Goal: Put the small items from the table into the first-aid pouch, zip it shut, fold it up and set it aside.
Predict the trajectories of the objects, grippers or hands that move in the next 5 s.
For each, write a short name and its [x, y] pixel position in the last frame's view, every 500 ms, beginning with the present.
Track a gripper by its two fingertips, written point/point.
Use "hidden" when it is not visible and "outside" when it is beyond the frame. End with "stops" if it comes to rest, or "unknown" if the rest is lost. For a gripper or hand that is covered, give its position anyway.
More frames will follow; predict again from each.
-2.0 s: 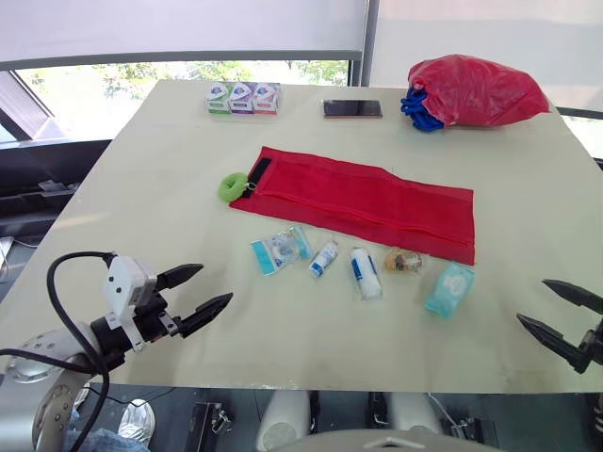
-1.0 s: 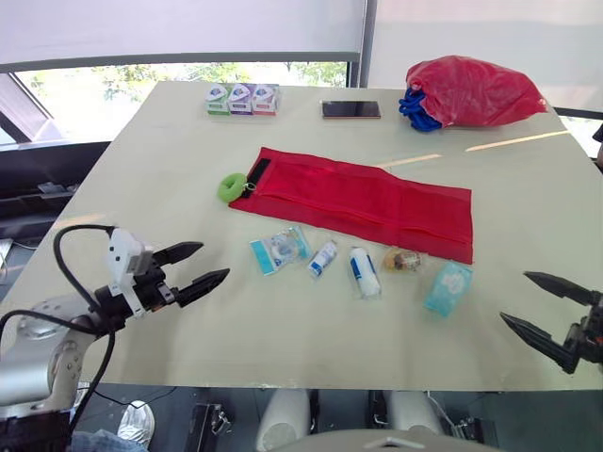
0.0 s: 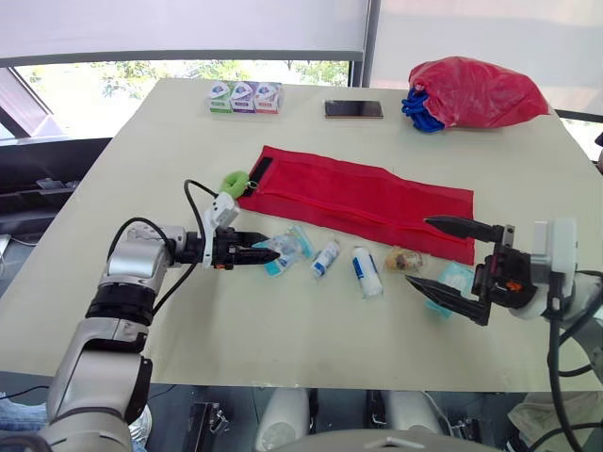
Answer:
red first-aid pouch: [358, 202] [358, 202] [358, 202] [358, 202] [358, 202] [358, 202] [358, 202] [359, 200] [361, 199] [372, 204] [408, 220]
clear and blue plastic packet: [284, 250] [311, 216] [335, 189] [346, 185] [358, 184] [380, 192] [403, 204] [401, 203] [401, 202] [395, 208] [374, 234]
small white bandage roll: [323, 259] [323, 259] [323, 259] [323, 259] [323, 259] [323, 259] [323, 259] [323, 259] [324, 259] [328, 260] [336, 271]
left gripper: [269, 238]/[280, 255] [294, 216]/[301, 225] [316, 197]/[320, 200] [327, 195]/[330, 198] [331, 192]/[335, 196] [300, 183]/[310, 194] [251, 177]/[265, 200] [263, 170]/[276, 193] [274, 180]/[281, 193] [291, 203]/[293, 206] [327, 224]/[329, 227]
right gripper: [424, 219]/[405, 276] [397, 216]/[373, 250] [372, 210]/[348, 226] [360, 198]/[348, 207] [354, 189]/[352, 192] [379, 196]/[377, 199] [402, 208]/[400, 211] [400, 207]/[398, 210] [400, 205]/[398, 208] [394, 212]/[392, 215] [375, 237]/[374, 240]

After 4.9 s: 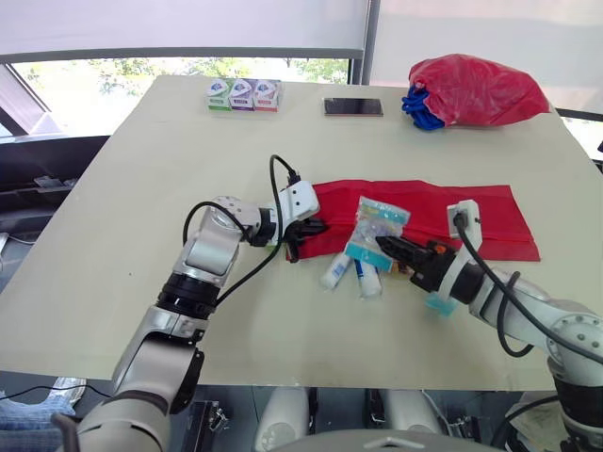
red first-aid pouch: [407, 219] [413, 220] [419, 222] [421, 221] [415, 217] [407, 212] [400, 209] [398, 207] [399, 208] [404, 206] [410, 202]
clear and blue plastic packet: [377, 233] [365, 238] [353, 243] [345, 245] [347, 237] [352, 228] [348, 224] [347, 223] [346, 224] hidden hidden
small white bandage roll: [336, 270] [337, 272] [337, 273] [336, 275] [334, 276] [334, 275] [333, 273] [332, 272] [332, 276] [336, 284] [336, 289]
left gripper: [326, 224]/[328, 227] [331, 224]/[333, 227] [335, 223]/[337, 226] [338, 223]/[340, 226] [341, 224]/[343, 227] [344, 224]/[346, 227] [340, 221]/[342, 224] [340, 222]/[341, 225] [343, 223]/[344, 226] [350, 223]/[352, 226] [351, 225]/[353, 228]
right gripper: [378, 236]/[376, 239] [366, 240]/[364, 243] [354, 244]/[352, 246] [346, 243]/[344, 246] [347, 234]/[345, 237] [348, 225]/[346, 228] [341, 224]/[340, 226] [342, 223]/[340, 226] [340, 229]/[339, 232] [351, 221]/[349, 224] [355, 222]/[352, 224]

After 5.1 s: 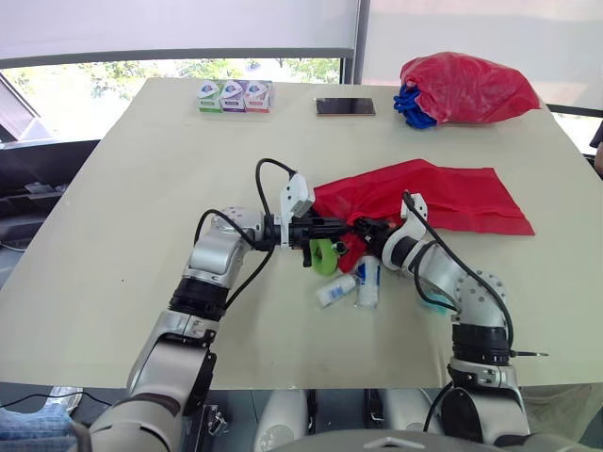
red first-aid pouch: [412, 202] [410, 211] [403, 210] [375, 212] [377, 213] [379, 213] [381, 213] [382, 213] [381, 213] [378, 212] [363, 216]
clear and blue plastic packet: hidden [334, 213] [327, 210] [302, 207] [301, 206] hidden hidden hidden hidden hidden hidden
left gripper: [351, 225]/[352, 228] [340, 224]/[341, 227] [328, 219]/[329, 221] [296, 215]/[298, 218] [281, 196]/[290, 223] [313, 195]/[322, 228] [356, 199]/[363, 233] [372, 205]/[377, 229] [370, 214]/[372, 220] [369, 213]/[370, 215] [349, 220]/[350, 222]
right gripper: [355, 222]/[352, 225] [346, 224]/[344, 228] [357, 220]/[355, 224] [417, 227]/[410, 235] [443, 224]/[422, 257] [473, 234]/[445, 270] [504, 247]/[470, 282] [516, 250]/[479, 284] [508, 246]/[472, 281] [432, 258]/[403, 297] [394, 276]/[364, 307]

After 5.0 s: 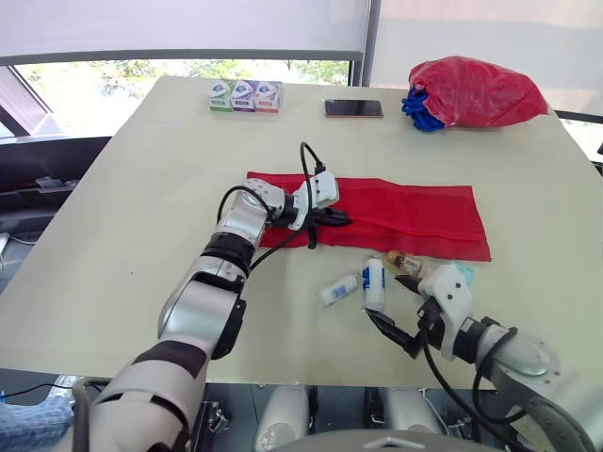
red first-aid pouch: [364, 216] [361, 218] [362, 218] [368, 220] [374, 223] stops
large white bandage roll with blue label: [374, 284] [382, 288] [389, 283] [378, 243] [368, 232] [365, 225] [363, 218] [361, 216] stops
left gripper: [350, 219]/[351, 222] [346, 219]/[348, 222] [348, 217]/[350, 220] [359, 217]/[360, 220] [369, 222]/[371, 225] stops
right gripper: [395, 277]/[365, 309] [398, 284]/[377, 303] [403, 290]/[394, 296] [390, 250]/[381, 255] [375, 235]/[367, 240] [373, 233]/[366, 237] [371, 230]/[364, 235] [409, 232]/[402, 251] [461, 235]/[454, 274] [492, 239]/[485, 295] [391, 252]/[386, 302]

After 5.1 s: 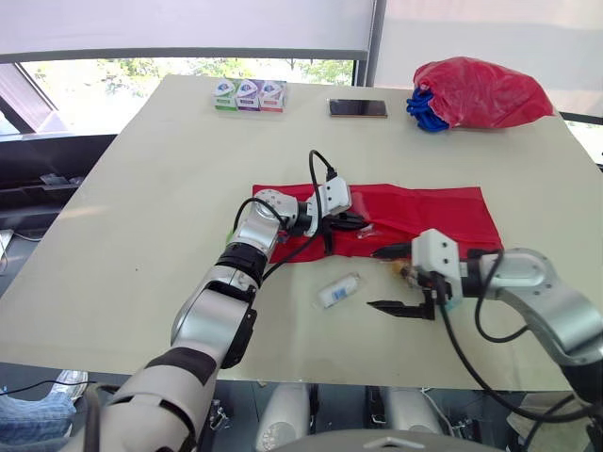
small white bandage roll: [338, 290] [338, 289] [362, 275] [401, 245] [389, 234] [378, 221] [375, 211] stops
right gripper: [370, 254]/[367, 303] [348, 270]/[348, 294] [377, 270]/[375, 279] [415, 247]/[410, 255] [399, 237]/[394, 243] [383, 228]/[379, 234] [381, 223]/[373, 232] [385, 223]/[367, 241] [371, 218]/[367, 222] [371, 228]/[367, 232] [463, 257]/[451, 273]

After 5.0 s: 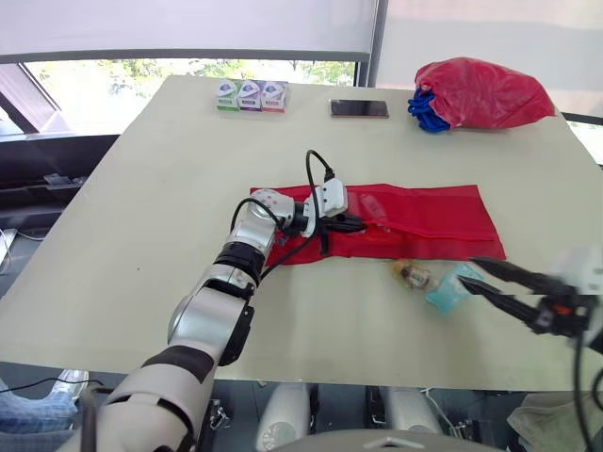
clear and blue plastic packet: [285, 222] [279, 220] [278, 219] [280, 218] [280, 218] [283, 219] [285, 221] [285, 225] [283, 228] [281, 234] [279, 241]
wrapped brown bandage roll: [411, 274] [411, 274] [411, 274] [413, 274] [407, 267] [392, 244] [391, 236] [388, 231] [385, 226] hidden hidden
right gripper: [469, 259]/[457, 276] [535, 262]/[512, 310] [494, 266]/[473, 312] [433, 258]/[414, 290] [416, 267]/[407, 279] [397, 247]/[389, 255] [392, 237]/[384, 243] [388, 231]/[381, 236] [386, 225]/[381, 230] [382, 225]/[377, 229] [376, 228]/[371, 232]

